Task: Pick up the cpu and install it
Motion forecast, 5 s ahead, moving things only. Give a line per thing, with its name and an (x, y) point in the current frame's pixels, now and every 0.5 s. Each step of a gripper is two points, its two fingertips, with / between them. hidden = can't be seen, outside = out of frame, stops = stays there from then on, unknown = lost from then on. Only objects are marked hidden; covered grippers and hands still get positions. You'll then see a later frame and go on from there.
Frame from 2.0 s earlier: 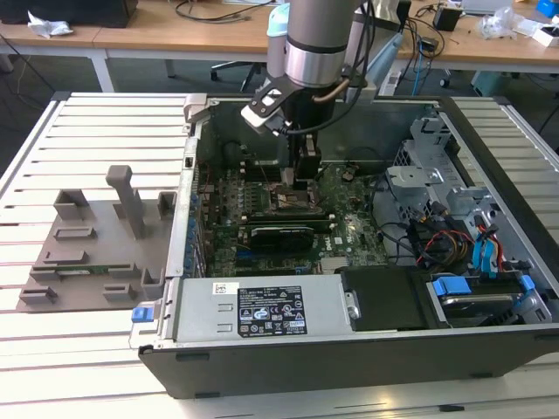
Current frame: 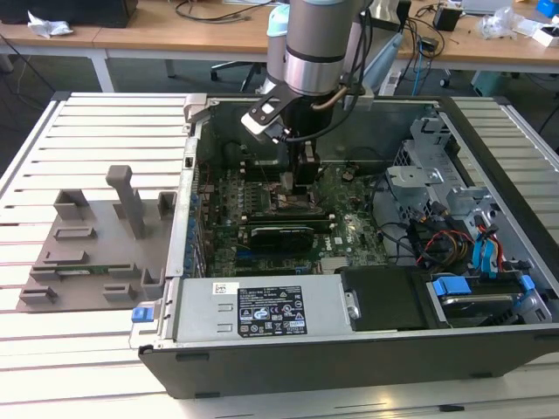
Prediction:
gripper: (298, 193)/(294, 176) (297, 195)/(293, 177) (297, 197)/(293, 179) (296, 197)/(292, 179) (296, 197)/(292, 180) (296, 198)/(292, 181) (295, 199)/(292, 182) (295, 200)/(291, 183) (295, 202)/(291, 185) stops

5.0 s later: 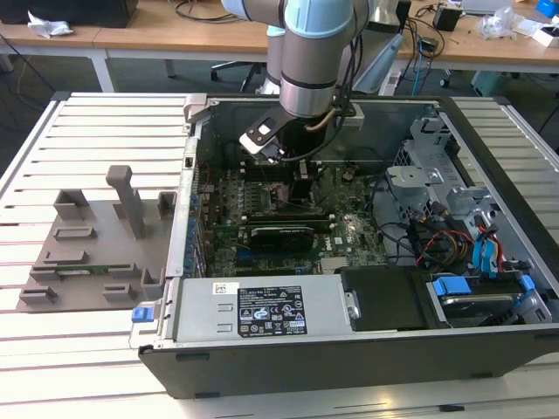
gripper: (293, 205)/(290, 188) (293, 206)/(290, 189) (293, 206)/(290, 189) (293, 206)/(290, 188) (293, 207)/(290, 187) (293, 207)/(290, 187) (294, 201)/(290, 181) (293, 195)/(291, 183) (293, 188)/(292, 186) (293, 182)/(293, 182) (295, 171)/(294, 171)

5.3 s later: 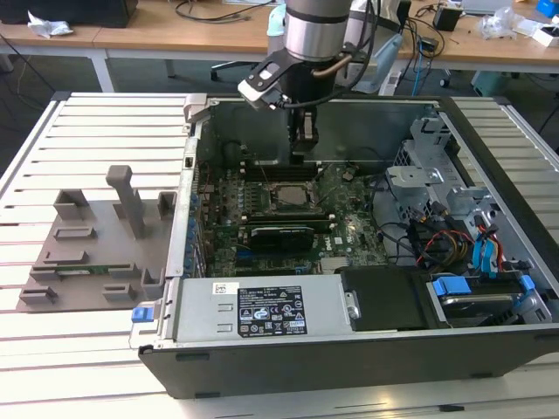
gripper: (295, 164)/(295, 164) (296, 156)/(296, 156) (297, 156)/(297, 156) (303, 156)/(303, 156) (312, 156)/(311, 156) (329, 156)/(329, 156) (339, 163)/(339, 163) (342, 168)/(342, 168) (343, 174)/(343, 174) (342, 175)/(342, 175) (338, 175)/(338, 175)

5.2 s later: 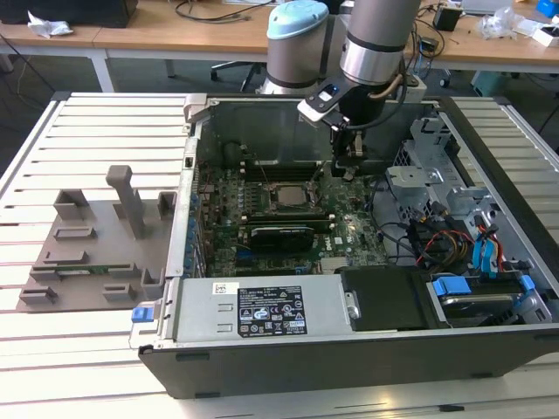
metal CPU socket retention frame: (319, 182) (317, 182) (314, 182) (311, 182) (296, 192) (292, 195) stops
gripper: (336, 175)/(336, 175) (332, 175)/(332, 175) (328, 176)/(328, 175) (323, 176)/(323, 176) (317, 176)/(317, 176) (314, 178)/(314, 178) (303, 184)/(303, 184) (292, 188)/(292, 188) (285, 191)/(285, 191) stops

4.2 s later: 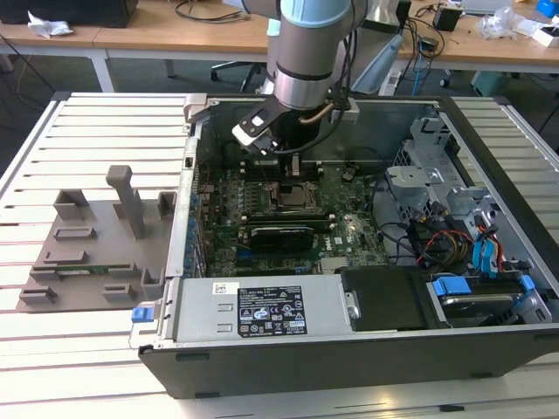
gripper: (284, 192)/(284, 192) (282, 194)/(282, 194) (281, 195)/(281, 194) (280, 195)/(279, 195) (281, 196)/(281, 196) (286, 196)/(286, 195) (294, 196)/(294, 195) (296, 193)/(296, 193) (297, 186)/(297, 186) (298, 179)/(298, 179) (299, 171)/(299, 170)

